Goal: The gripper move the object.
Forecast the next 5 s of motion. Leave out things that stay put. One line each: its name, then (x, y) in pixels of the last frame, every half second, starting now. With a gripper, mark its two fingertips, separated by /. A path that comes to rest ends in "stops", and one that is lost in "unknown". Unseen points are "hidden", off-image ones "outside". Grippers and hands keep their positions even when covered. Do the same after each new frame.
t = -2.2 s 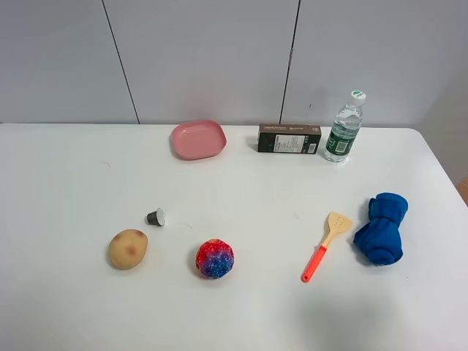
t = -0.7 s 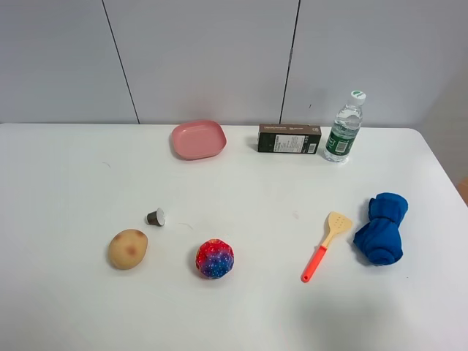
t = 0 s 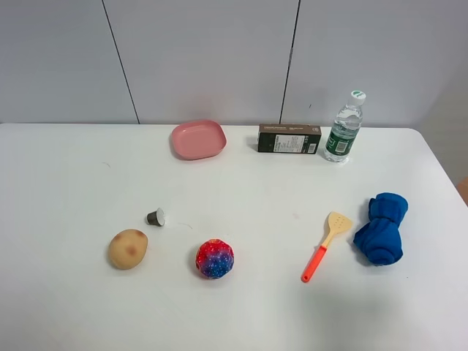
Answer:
rolled blue cloth: (382, 230) (382, 230) (382, 230) (382, 230) (382, 230) (382, 230) (382, 230) (382, 230) (390, 214) (391, 180) (315, 132)
black robot gripper: outside outside outside (440, 178)/(467, 195) (409, 179)/(464, 194) (382, 197)/(440, 212) (367, 212)/(418, 225) (371, 218)/(403, 225) (382, 200)/(407, 204) (381, 165)/(407, 167) (303, 125)/(323, 121)

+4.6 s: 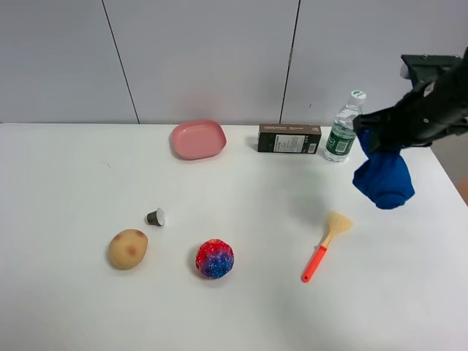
rolled blue cloth: (382, 166) (299, 123) (238, 162) (215, 170) (196, 177) (195, 183) stops
black robot gripper: (371, 151)/(396, 152) (286, 118)/(305, 113) (224, 163)/(239, 154) (201, 170)/(215, 161) (183, 177)/(196, 167) (180, 184)/(194, 172) (178, 178)/(189, 164) (188, 158)/(193, 145) (263, 109)/(254, 107) (364, 107)/(349, 106) (431, 136)/(410, 131)

